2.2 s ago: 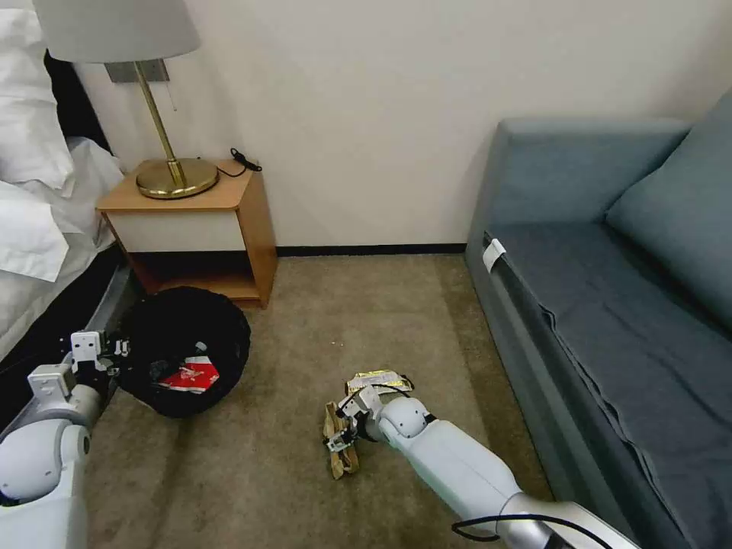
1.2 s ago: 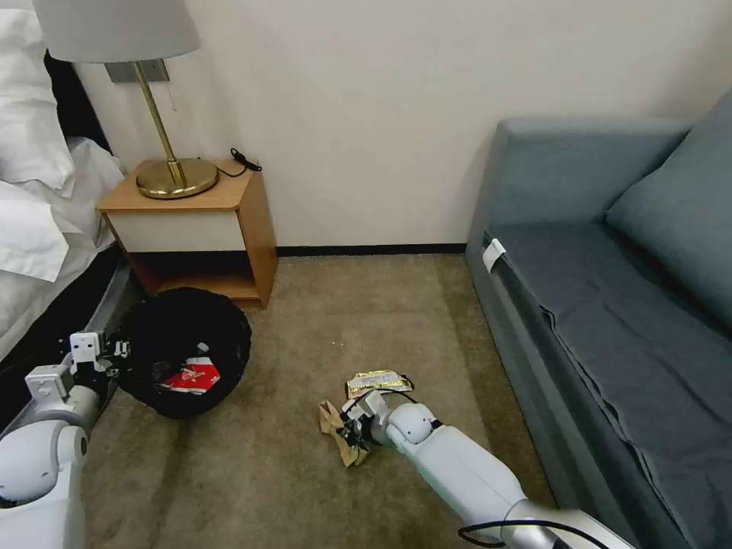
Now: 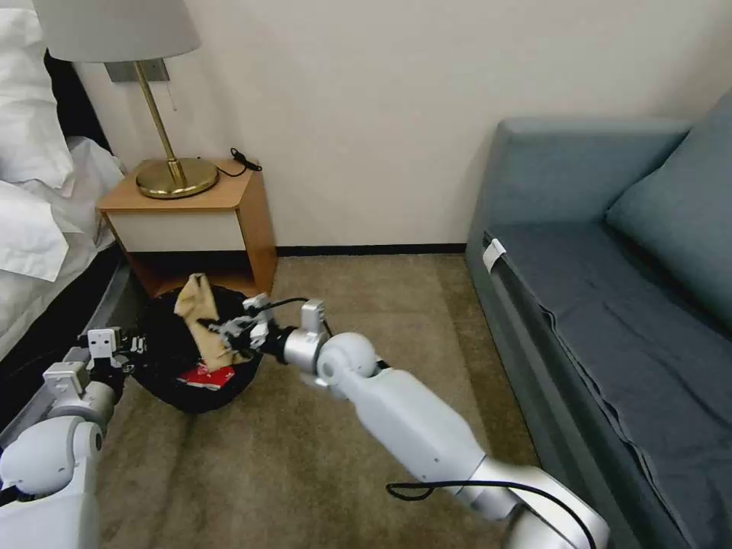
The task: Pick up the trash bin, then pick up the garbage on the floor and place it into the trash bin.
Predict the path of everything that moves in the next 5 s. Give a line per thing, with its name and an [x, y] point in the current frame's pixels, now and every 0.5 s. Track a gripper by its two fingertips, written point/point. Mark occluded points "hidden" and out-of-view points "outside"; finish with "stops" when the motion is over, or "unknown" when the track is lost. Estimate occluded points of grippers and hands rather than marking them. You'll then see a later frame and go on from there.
trash bin with black liner: [196, 349] [200, 350] [199, 350] [173, 350] [175, 349] [177, 350] [182, 352] [184, 354] stops
crumpled brown paper bag: [207, 323] [201, 340] [214, 329] [190, 342] [192, 340] [194, 341] [198, 344] [200, 346] stops
red and white package: [207, 374] [213, 377] [213, 368] [184, 371] [187, 370] [190, 370] [194, 372] [195, 374] stops
robot's left gripper: [143, 327]/[146, 327] [150, 329]/[152, 329] [149, 329]/[151, 329] [115, 331]/[118, 331] [120, 330]/[122, 329] [120, 332]/[122, 331] [125, 334]/[127, 334] [128, 336]/[130, 336] stops
robot's right gripper: [199, 327]/[199, 327] [205, 336]/[193, 342] [225, 325]/[192, 343] [331, 328]/[303, 351] [365, 354]/[340, 376] [367, 377]/[342, 400] [368, 385]/[344, 408] [369, 385]/[344, 408] [365, 384]/[341, 405] [364, 393]/[350, 406] [361, 395]/[353, 402]

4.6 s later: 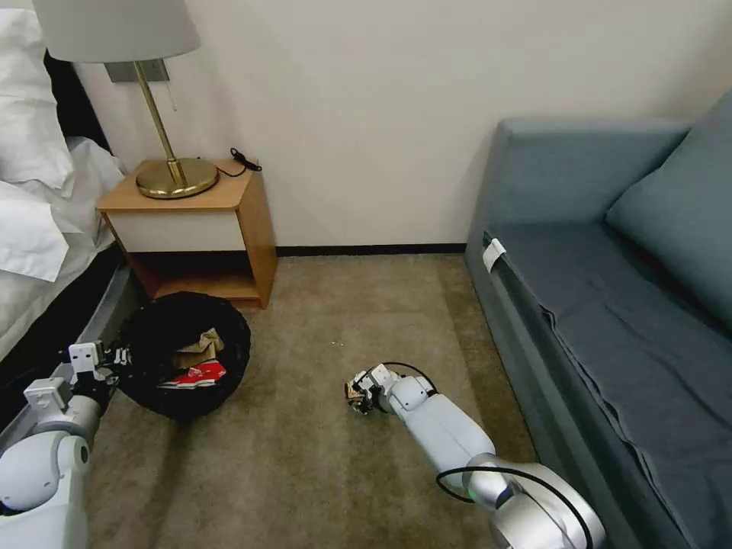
yellow snack wrapper: [379, 384] [379, 381] [379, 379] [379, 379] [379, 379] [379, 381] [379, 389] [380, 398] [380, 405] [381, 409] [381, 412]
robot's right gripper: [363, 395]/[352, 405] [360, 400]/[355, 404] [359, 402]/[359, 402] [357, 368]/[351, 373] [378, 358]/[357, 373] [387, 363]/[360, 384] [386, 370]/[360, 392] [387, 377]/[361, 400] [387, 379]/[362, 403] [389, 384]/[365, 408] [390, 386]/[367, 411]

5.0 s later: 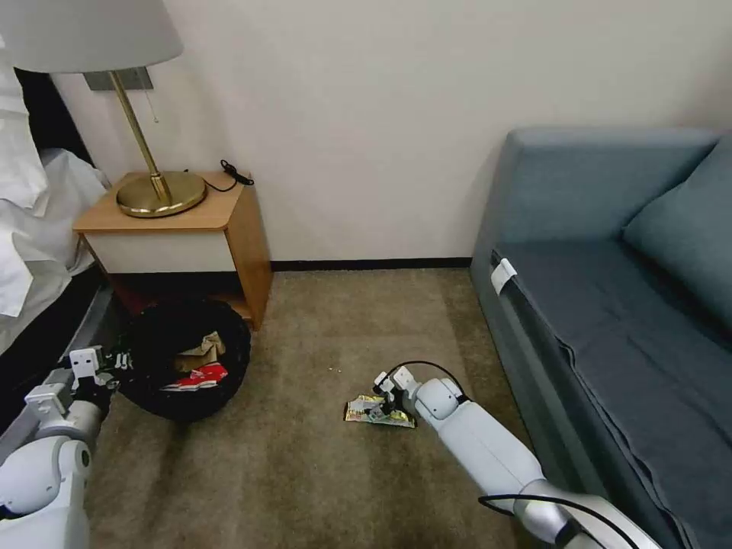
trash bin with black liner: [183, 360] [185, 360] [186, 360] [186, 358] [188, 358] [193, 358] [198, 355] [204, 355] [206, 355] [206, 354] [196, 373]
crumpled brown paper bag: [201, 352] [203, 353] [204, 353] [204, 350] [205, 352] [210, 352] [216, 348] [221, 349] [222, 350] [225, 348] [221, 364]
yellow snack wrapper: [381, 412] [380, 412] [379, 412] [379, 410] [374, 399] [347, 370] [263, 329] [229, 340] [224, 361] [225, 372] [223, 385]
red and white package: [197, 379] [199, 379] [201, 378] [201, 376] [203, 376] [207, 376] [212, 372] [217, 373] hidden hidden hidden
robot's left gripper: [129, 342]/[131, 342] [129, 346]/[131, 346] [131, 344]/[133, 343] [132, 341]/[134, 340] [133, 341]/[135, 341] [140, 340]/[142, 340] [144, 336]/[146, 336] [152, 334]/[154, 334] [155, 335]/[157, 334] [155, 339]/[156, 339] [140, 389]/[142, 387]
robot's right gripper: [390, 386]/[367, 411] [394, 390]/[372, 415] [393, 395]/[373, 421] [387, 400]/[375, 416] [379, 398]/[376, 401] [356, 369]/[356, 370] [278, 320]/[278, 320] [219, 337]/[219, 337] [226, 336]/[212, 346] [252, 298]/[215, 317] [330, 267]/[296, 276]

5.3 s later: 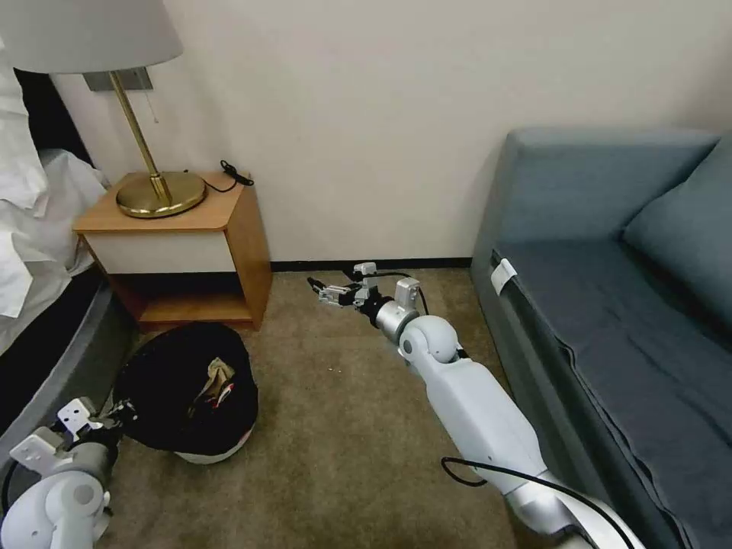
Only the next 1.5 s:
trash bin with black liner: [186, 392] [177, 404] stops
robot's left gripper: [129, 399]/[130, 398] [109, 405]/[132, 390] [64, 359]/[127, 348] [152, 315]/[204, 318]
robot's right gripper: [344, 273]/[310, 281] [346, 279]/[313, 287] [360, 287]/[327, 291] [405, 309]/[372, 300]

